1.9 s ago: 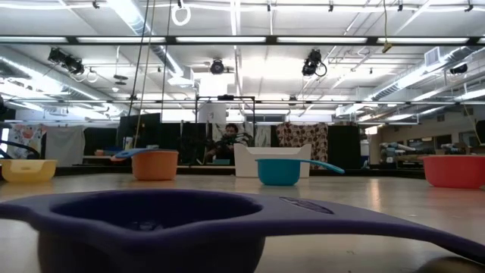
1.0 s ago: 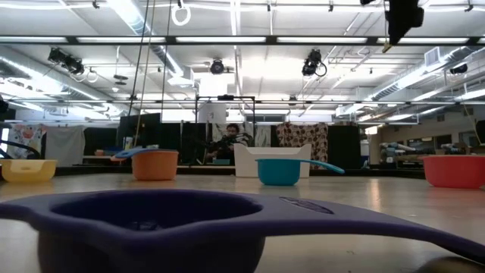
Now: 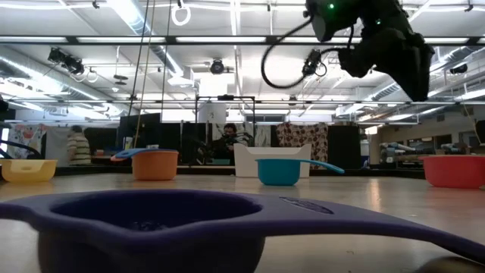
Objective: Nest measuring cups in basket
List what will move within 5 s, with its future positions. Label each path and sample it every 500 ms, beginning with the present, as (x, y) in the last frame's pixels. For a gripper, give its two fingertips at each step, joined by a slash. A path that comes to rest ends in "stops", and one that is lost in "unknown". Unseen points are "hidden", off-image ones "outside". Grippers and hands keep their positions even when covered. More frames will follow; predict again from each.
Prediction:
red measuring cup: (457, 171) (457, 171) (457, 171) (457, 171) (457, 171) (451, 170) (435, 170) (418, 168) (369, 136) (274, 95) (187, 69)
robot's right gripper: (420, 101)/(427, 101) (432, 96)/(435, 96) (461, 112)/(461, 111) (480, 145)/(477, 142) (483, 163)/(480, 159) (441, 173)/(440, 169) (418, 179)/(419, 178) (404, 176)/(406, 176) (349, 143)/(352, 144) (254, 73)/(257, 75) (159, 55)/(161, 57)

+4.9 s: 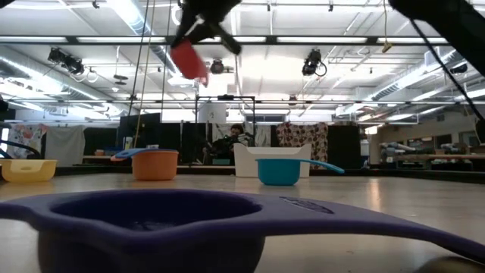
red measuring cup: (189, 61) (180, 100) (184, 84) (209, 42) (221, 36) (223, 36) (223, 36) (225, 38) (219, 47) (203, 105) (203, 135)
orange measuring cup: (154, 165) (154, 165) (154, 165) (154, 165) (154, 165) (154, 165) (177, 165) (191, 165) stops
blue measuring cup: (150, 159) (150, 159) (150, 159) (150, 159) (150, 159) (150, 159) (173, 159) (188, 159) stops
robot's left gripper: outside outside outside (111, 70)/(112, 69) (111, 135)/(111, 135) (123, 164)/(123, 164) (154, 167)/(154, 167) (149, 150)/(149, 150) (119, 93)/(119, 93) (105, 92)/(105, 92) (105, 92)/(105, 92)
robot's right gripper: (170, 50)/(173, 52) (161, 87)/(163, 89) (166, 70)/(168, 71) (197, 24)/(199, 26) (205, 23)/(206, 25) (206, 24)/(208, 26) (207, 25)/(209, 27) (209, 27)/(210, 28) (202, 35)/(204, 37) (184, 94)/(185, 95) (188, 132)/(190, 133)

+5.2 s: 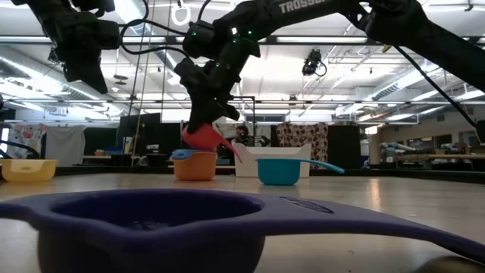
red measuring cup: (205, 139) (198, 143) (193, 143) (192, 143) (203, 149) (206, 154) (206, 155) (206, 155) (205, 155) (204, 155) (199, 155)
robot's left gripper: (105, 92)/(105, 92) (105, 92)/(105, 92) (105, 93)/(105, 92) (105, 93)/(105, 92) (105, 93)/(105, 92) (104, 90)/(104, 89) (129, 105)/(130, 105) (156, 144)/(156, 144) (174, 148)/(174, 148) (172, 170)/(172, 170) (190, 172)/(190, 172)
robot's right gripper: (189, 132)/(190, 133) (186, 128)/(190, 132) (178, 112)/(182, 116) (180, 118)/(181, 118) (182, 143)/(182, 143) (206, 119)/(206, 119) (244, 128)/(244, 128) (248, 132)/(248, 132) (242, 160)/(242, 160) (230, 159)/(230, 159) (217, 150)/(217, 150)

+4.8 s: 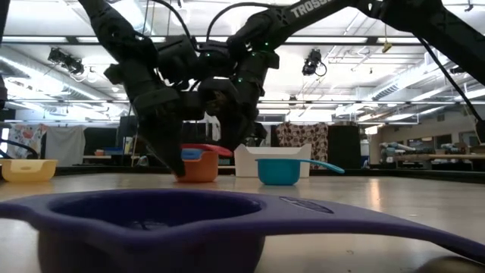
teal measuring cup: (282, 171) (282, 171) (282, 171) (282, 171) (282, 171) (282, 170) (283, 168) (271, 149) (229, 102) (209, 98) (206, 116)
robot's left gripper: (184, 176)/(184, 176) (194, 170)/(194, 170) (164, 169)/(164, 168) (172, 114)/(172, 113) (168, 116)/(168, 115) (168, 116)/(168, 115) (169, 115)/(168, 115) (161, 114)/(161, 113) (143, 78)/(143, 77) (134, 78)/(134, 78) (135, 79)/(135, 78)
robot's right gripper: (221, 155)/(221, 155) (216, 150)/(216, 150) (245, 150)/(245, 150) (256, 143)/(258, 148) (264, 153)/(265, 156) (269, 153)/(268, 156) (290, 183)/(288, 184) (276, 163)/(276, 163) (223, 109)/(224, 110) (206, 108)/(207, 108) (206, 122)/(206, 123)

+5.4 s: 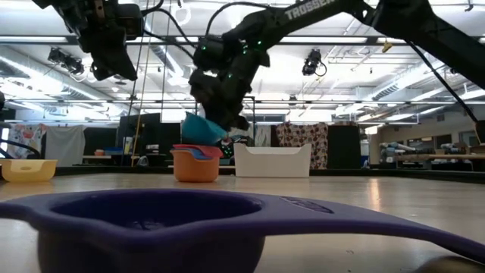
red measuring cup: (197, 155) (209, 156) (208, 157) (212, 157) (217, 157) stops
teal measuring cup: (203, 130) (205, 135) (204, 136) (210, 134) (213, 137) (214, 138) (215, 138) (216, 146) stops
orange measuring cup: (196, 166) (206, 166) (205, 166) (208, 166) (213, 166) stops
blue measuring cup: (197, 159) (208, 160) (208, 160) (211, 160) (216, 160) stops
robot's left gripper: (136, 78)/(136, 78) (136, 78)/(136, 78) (136, 78)/(136, 78) (136, 78)/(136, 78) (136, 78)/(136, 78) (135, 79)/(135, 78) (135, 79)/(135, 78) (135, 79)/(135, 78) (145, 85)/(145, 85) (190, 132)/(190, 132) (192, 174)/(192, 174)
robot's right gripper: (204, 143)/(204, 143) (203, 146)/(206, 149) (206, 144)/(210, 148) (219, 148)/(220, 149) (216, 136)/(219, 139) (222, 121)/(224, 124) (220, 122)/(223, 127) (220, 122)/(223, 127) (252, 125)/(253, 129) (269, 138)/(269, 141) (258, 156)/(258, 158)

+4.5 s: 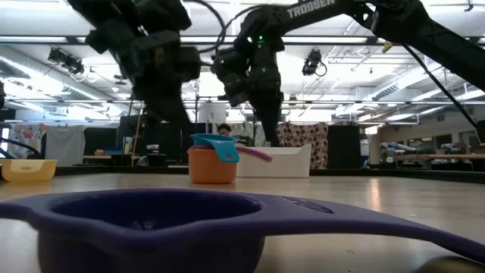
orange measuring cup: (213, 166) (216, 166) (218, 166) (218, 166) (219, 166) (222, 167) (223, 167) (219, 165) stops
robot's left gripper: (190, 132)/(190, 132) (192, 174)/(192, 174) (210, 174)/(210, 174) (219, 165)/(219, 165) (224, 161)/(224, 161) (221, 152)/(221, 152) (194, 179)/(194, 178) (225, 150)/(225, 149) (224, 153)/(224, 152) (188, 179)/(188, 179) (147, 132)/(147, 132)
robot's right gripper: (269, 138)/(269, 141) (258, 156)/(258, 158) (249, 157)/(250, 161) (244, 158)/(244, 161) (240, 155)/(241, 160) (253, 154)/(253, 158) (255, 157)/(255, 161) (246, 149)/(246, 154) (244, 150)/(244, 155) (259, 154)/(258, 158) (299, 140)/(299, 141)

